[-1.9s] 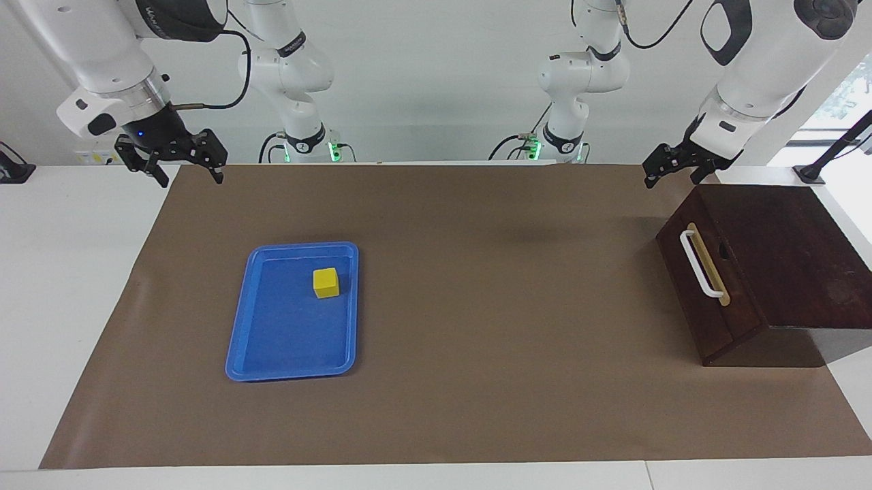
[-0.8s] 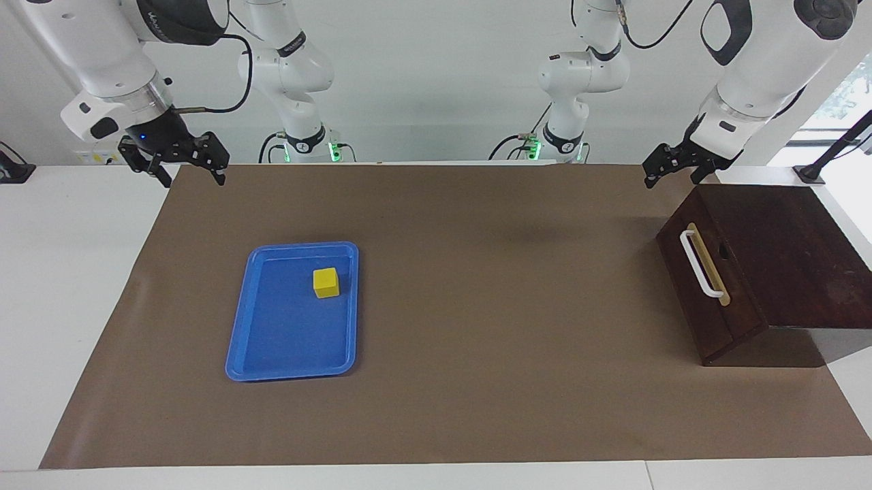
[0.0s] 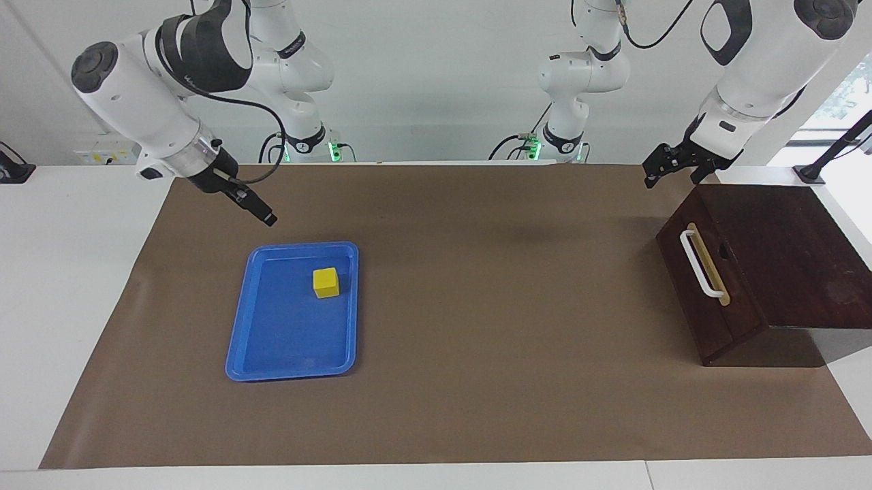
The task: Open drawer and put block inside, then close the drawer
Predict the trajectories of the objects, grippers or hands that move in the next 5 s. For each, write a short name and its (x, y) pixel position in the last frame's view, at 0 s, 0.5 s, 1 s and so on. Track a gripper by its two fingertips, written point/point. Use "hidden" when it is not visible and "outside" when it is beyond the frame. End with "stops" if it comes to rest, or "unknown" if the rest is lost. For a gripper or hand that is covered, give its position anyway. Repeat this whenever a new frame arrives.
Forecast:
yellow block: (326, 282) (326, 282) (326, 282) (326, 282) (326, 282) (326, 282) (326, 282) (326, 282) (326, 282) (326, 284) (357, 274)
robot's left gripper: (651, 184)/(694, 180) (651, 184)/(694, 180) (651, 184)/(694, 180) (651, 184)/(694, 180) (651, 184)/(694, 180) (651, 184)/(694, 180) (651, 184)/(694, 180) (651, 184)/(694, 180) (651, 184)/(694, 180) (651, 185)/(694, 180) (652, 225)/(698, 219)
robot's right gripper: (246, 201)/(272, 220) (291, 234)/(301, 263) (309, 249)/(312, 281) (315, 261)/(319, 292) (313, 261)/(318, 292) (319, 264)/(325, 295) (318, 265)/(325, 295) (316, 266)/(322, 296) (321, 275)/(324, 292) (320, 278)/(323, 295) (350, 267)/(354, 287)

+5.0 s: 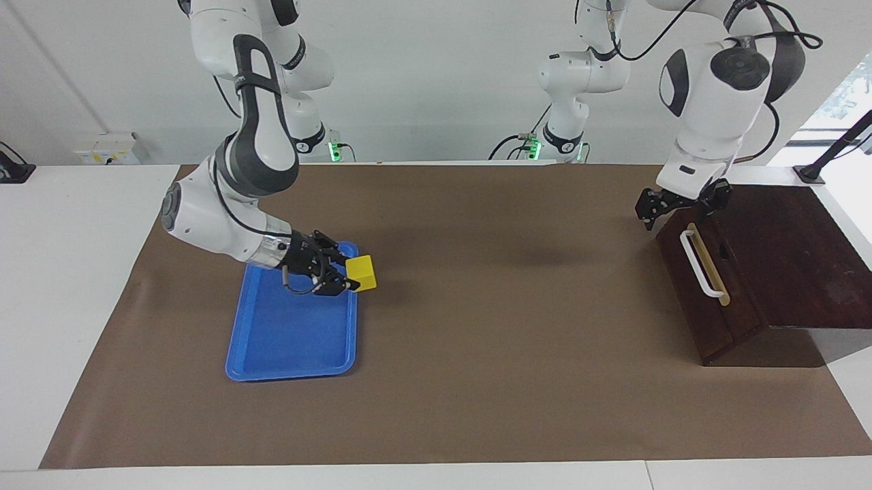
yellow block: (360, 274) (443, 250) (464, 246) (459, 248) (451, 253) (449, 254) (453, 252) (465, 245) (466, 244) (466, 244) (514, 238)
wooden drawer with white handle: (763, 268) (763, 268) (753, 269) (720, 271) (687, 272) stops
robot's left gripper: (651, 229)/(697, 222) (659, 269)/(705, 265) (662, 277)/(707, 274) (608, 288)/(651, 283) (579, 287)/(621, 281) (581, 254)/(619, 236) (539, 252)/(546, 219) (490, 260)/(480, 226) (483, 263)/(473, 234) (477, 259)/(470, 239) (506, 258)/(498, 238)
robot's right gripper: (355, 265)/(360, 285) (433, 243)/(438, 263) (453, 238)/(459, 257) (450, 240)/(454, 260) (440, 246)/(444, 267) (440, 246)/(443, 267) (443, 244)/(447, 265) (455, 237)/(460, 257) (457, 236)/(462, 256) (456, 236)/(461, 256) (449, 230)/(455, 265)

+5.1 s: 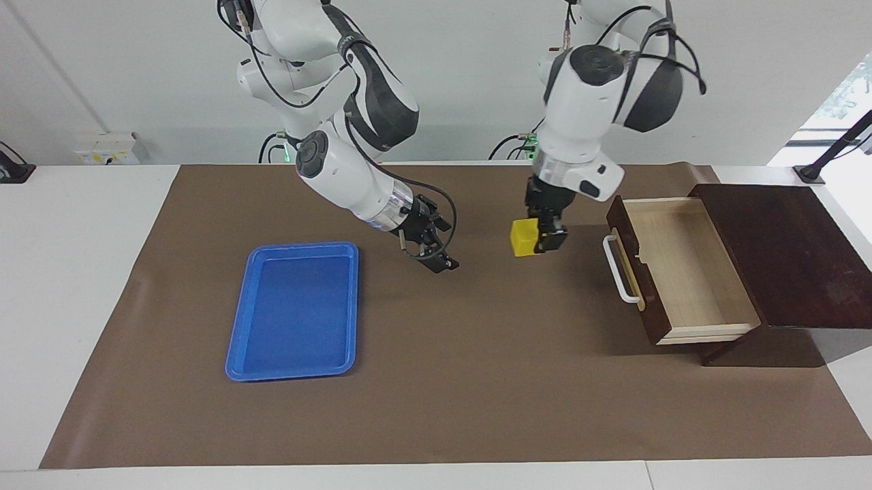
yellow block: (526, 237) (672, 238) (689, 250) (674, 252) (669, 255) (671, 255) (684, 255) hidden hidden hidden hidden
wooden drawer with white handle: (687, 272) (687, 272) (687, 272) (687, 272) (687, 272) (689, 272) (706, 269) (747, 268) (763, 268) stops
robot's left gripper: (532, 254)/(524, 233) (702, 248)/(693, 227) (701, 266)/(692, 246) (687, 265)/(679, 246) (685, 267)/(669, 233) (622, 283)/(613, 248) (660, 286)/(648, 252) (709, 282)/(697, 248) (715, 276)/(708, 243) (678, 211)/(702, 186) (656, 201)/(694, 191)
robot's right gripper: (448, 230)/(455, 265) (403, 247)/(408, 283) (324, 239)/(344, 266) (246, 229)/(283, 238) (178, 202)/(227, 200) (160, 181)/(212, 178) (167, 192)/(218, 189) stops

